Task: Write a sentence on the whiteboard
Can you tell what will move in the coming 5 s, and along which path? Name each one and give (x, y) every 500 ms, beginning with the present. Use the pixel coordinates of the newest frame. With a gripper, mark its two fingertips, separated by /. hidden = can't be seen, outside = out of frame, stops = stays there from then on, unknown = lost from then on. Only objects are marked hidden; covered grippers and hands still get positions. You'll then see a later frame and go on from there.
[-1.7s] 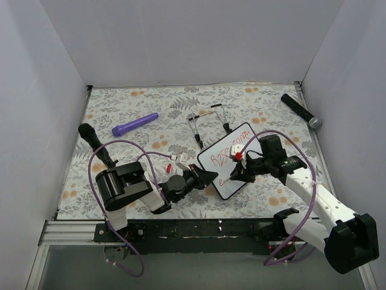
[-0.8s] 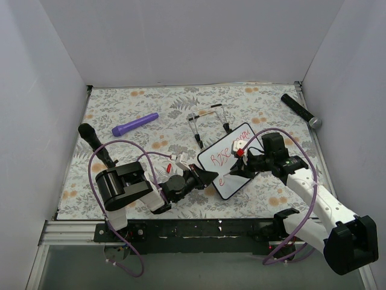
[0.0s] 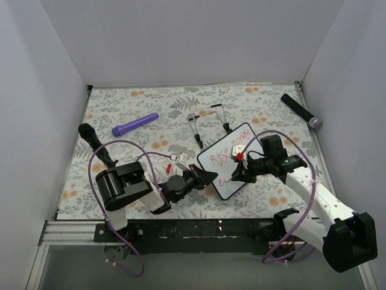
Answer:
red marker: (238, 176) (238, 172) (240, 168) (248, 159) (247, 162) (246, 165) (246, 167) (245, 168) (243, 167) (242, 164) (242, 169)
robot's right gripper: (231, 178)/(231, 176) (230, 175)/(231, 173) (231, 170)/(232, 168) (242, 157)/(243, 155) (240, 162)/(241, 160) (240, 165)/(240, 163) (241, 165)/(241, 164) (238, 169)/(239, 167) (235, 166)/(236, 165) (234, 164)/(235, 162) (233, 168)/(233, 166)

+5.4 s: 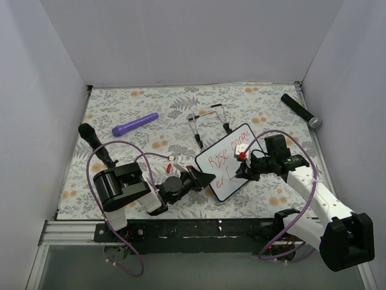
red marker: (242, 173) (241, 181) (240, 170) (240, 167) (242, 165) (244, 165) (245, 167) (244, 167) (243, 166) (244, 160) (244, 161)
robot's right gripper: (235, 175)/(235, 173) (234, 183)/(234, 181) (233, 170)/(233, 168) (233, 168)/(233, 166) (234, 166)/(234, 165) (239, 163)/(240, 161) (238, 167)/(238, 166) (236, 168)/(236, 166) (236, 166)/(237, 165) (238, 159)/(239, 158) (236, 161)/(237, 159)

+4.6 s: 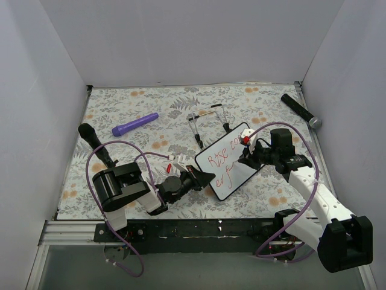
robot's right gripper: (238, 159)/(239, 158) (236, 162)/(236, 161) (236, 168)/(236, 167) (237, 167)/(238, 166) (242, 161)/(242, 160) (242, 159)/(243, 158) (242, 160)/(243, 159) (242, 161)/(242, 159) (243, 158)/(243, 157) (241, 158)/(242, 156) (240, 161)/(240, 160)

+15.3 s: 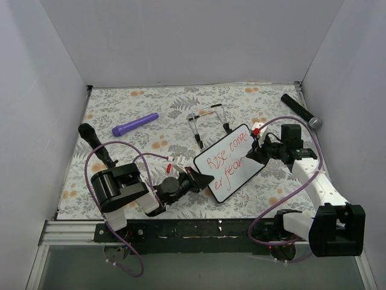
small whiteboard: (231, 163) (231, 163) (231, 163) (231, 163) (231, 163) (231, 163) (230, 163) (230, 163) (230, 163) (231, 164) (224, 150)
red marker: (253, 155) (257, 152) (258, 153) (258, 154) (256, 154) (255, 155) (255, 157) (256, 160) (264, 155) (271, 150) (267, 155)
robot's left gripper: (213, 177)/(214, 177) (213, 177)/(214, 177) (213, 177)/(214, 177) (213, 177)/(214, 177) (213, 177)/(214, 177) (213, 177)/(213, 177) (212, 178)/(213, 178) (212, 178)/(213, 178) (212, 178)/(213, 178) (213, 178)/(214, 178) (203, 161)/(204, 161)
robot's right gripper: (246, 154)/(247, 153) (250, 152)/(251, 150) (251, 152)/(252, 151) (252, 153)/(253, 152) (249, 153)/(250, 152) (248, 154)/(248, 152) (248, 157)/(249, 155) (250, 159)/(251, 158) (248, 161)/(249, 159) (267, 147)/(268, 145) (260, 153)/(261, 152)

